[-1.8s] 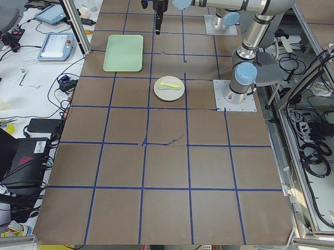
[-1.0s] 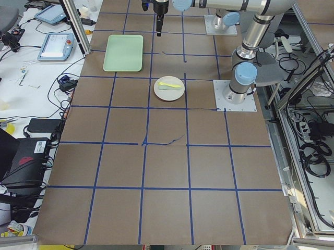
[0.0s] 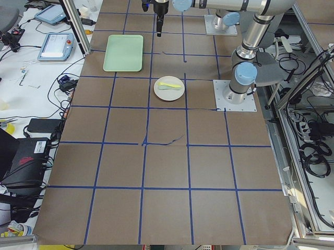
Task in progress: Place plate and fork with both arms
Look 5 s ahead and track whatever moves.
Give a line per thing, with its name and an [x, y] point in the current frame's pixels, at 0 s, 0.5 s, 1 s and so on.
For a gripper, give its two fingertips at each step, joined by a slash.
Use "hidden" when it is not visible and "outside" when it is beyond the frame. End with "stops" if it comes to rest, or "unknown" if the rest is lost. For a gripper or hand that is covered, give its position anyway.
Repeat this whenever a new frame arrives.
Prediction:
white round plate: [169, 89] [169, 89] [169, 89] [169, 89] [169, 89] [168, 88] [166, 87] [159, 81] [140, 66] [128, 56] [119, 48]
robot's left gripper: [159, 37]/[160, 28] [159, 38]/[160, 28] [160, 60]/[161, 50] [165, 93]/[166, 82] [170, 104]/[170, 94] [171, 103]/[171, 99] [170, 101]/[170, 101] [162, 94]/[162, 94] [145, 77]/[145, 77] [127, 63]/[127, 62] [119, 58]/[119, 57]

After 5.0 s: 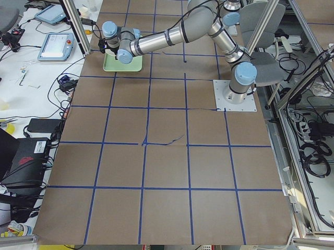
robot's left gripper: [119, 58]/[119, 57] [121, 60]/[121, 60] [124, 62]/[124, 61] [124, 60]/[124, 52] [138, 47]/[137, 37] [154, 40]/[153, 30] [157, 40]/[155, 30] stops
robot's right gripper: outside outside outside outside outside outside [146, 5]/outside [130, 24]/[130, 17] [122, 40]/[123, 33] [123, 46]/[124, 41] [125, 50]/[126, 45]

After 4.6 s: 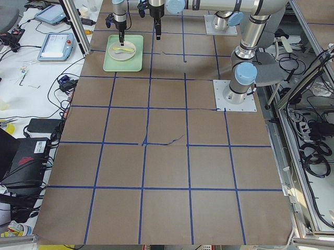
yellow plastic fork: [123, 49] [123, 49] [123, 49] [123, 49] [123, 49] [123, 48] [123, 46] [123, 43] [124, 39] stops
robot's right gripper: [123, 47]/[124, 42] [126, 50]/[126, 46] [127, 51]/[127, 47] [128, 52]/[128, 48] [128, 53]/[129, 49] [129, 53]/[130, 49] [129, 49]/[129, 47] [127, 42]/[127, 40] [129, 40]/[129, 38] [132, 41]/[131, 36] [140, 23]/[139, 16]

